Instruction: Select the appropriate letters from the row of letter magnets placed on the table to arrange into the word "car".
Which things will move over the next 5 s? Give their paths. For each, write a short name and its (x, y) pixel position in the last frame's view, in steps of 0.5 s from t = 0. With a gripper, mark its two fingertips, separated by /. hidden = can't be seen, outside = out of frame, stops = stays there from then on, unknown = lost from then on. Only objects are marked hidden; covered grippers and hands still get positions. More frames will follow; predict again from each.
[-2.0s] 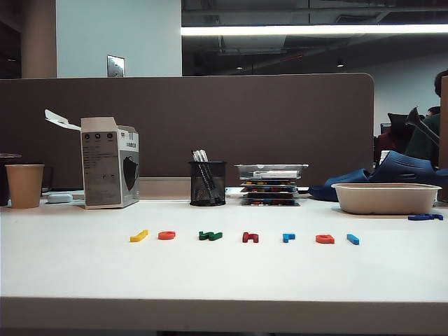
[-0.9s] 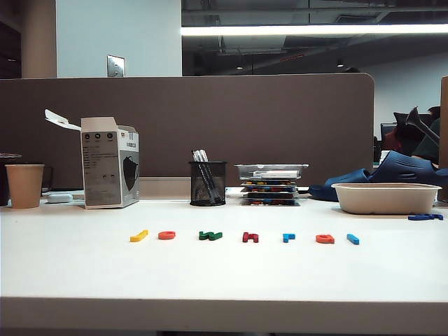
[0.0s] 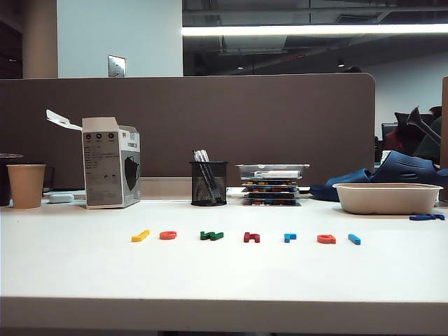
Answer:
robot's right gripper: outside outside outside outside outside outside outside outside outside outside (416, 35)/(417, 36)

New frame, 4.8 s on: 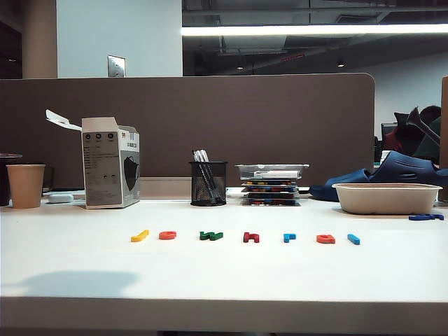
red letter c magnet: (167, 235) (167, 235) (167, 235) (167, 235) (167, 235) (167, 236) (166, 236) (151, 241) (127, 251) (118, 259) (120, 261)
robot's right gripper: outside (307, 82)/(308, 83) (210, 157)/(211, 158) (172, 203)/(173, 204) (171, 222)/(172, 222) (166, 228)/(167, 228) (162, 231)/(163, 232) (145, 239)/(146, 239) (125, 250)/(126, 250) (115, 259)/(116, 260) (120, 260)/(121, 261)

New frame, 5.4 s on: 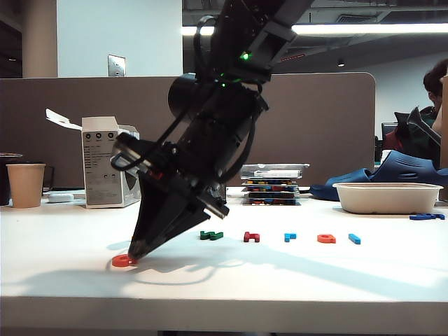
robot's right gripper: (132, 253)/(133, 254) (143, 251)/(145, 252) (144, 255)/(145, 255) (137, 249)/(138, 249) (135, 248)/(137, 249) (132, 259)/(133, 260) (132, 257)/(134, 258) (148, 255)/(149, 256) (189, 202)/(190, 202) (257, 198)/(258, 198) (306, 214)/(307, 214)

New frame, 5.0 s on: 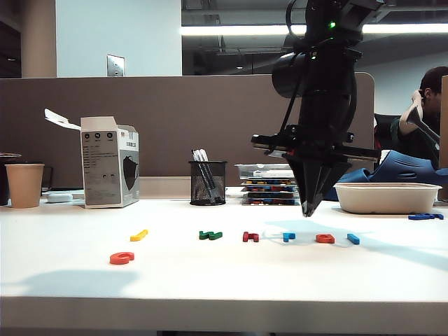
red letter a magnet: (326, 239) (326, 239) (326, 239) (326, 239) (326, 239) (326, 239) (326, 239) (324, 240) (308, 245) (260, 250) (232, 252)
robot's right gripper: (306, 214)/(307, 214) (316, 221)/(318, 221) (319, 227)/(321, 227) (328, 227)/(329, 227) (323, 227)/(325, 227) (323, 227)/(324, 228) (322, 235)/(324, 235) (324, 236)/(325, 236) (305, 240)/(306, 241) (258, 244)/(259, 245) (197, 247)/(198, 247)

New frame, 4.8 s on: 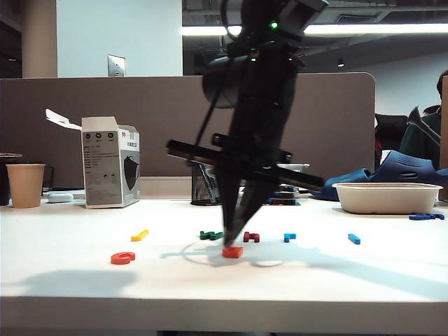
red letter a magnet: (232, 252) (232, 252) (232, 252) (232, 252) (225, 253) (203, 257) (185, 259) stops
robot's right gripper: (226, 244)/(227, 244) (195, 244)/(196, 244) (228, 235)/(230, 235) (226, 234)/(228, 234) (228, 247)/(229, 247) (200, 253)/(201, 253) (182, 255)/(184, 255) (186, 249)/(187, 249) (187, 241)/(188, 242) (250, 211)/(251, 211) (271, 210)/(289, 212)

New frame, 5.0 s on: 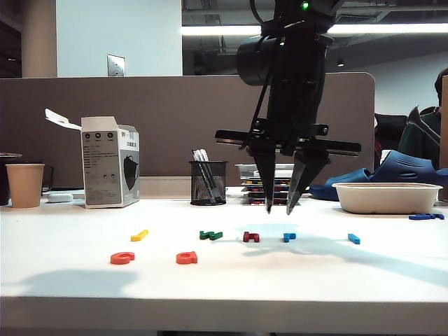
blue letter r magnet: (289, 237) (289, 237) (288, 237) (288, 237) (288, 237) (287, 236) (266, 222) (249, 216) (250, 243) (242, 242) (243, 251)
robot's right gripper: (270, 210)/(288, 211) (278, 229)/(296, 229) (282, 231)/(299, 232) (279, 238)/(296, 239) (284, 238)/(293, 239) (287, 238)/(290, 238) (284, 208)/(287, 208) (249, 210)/(252, 211) (247, 242)/(250, 242) (242, 241)/(245, 242) (242, 252)/(246, 253)

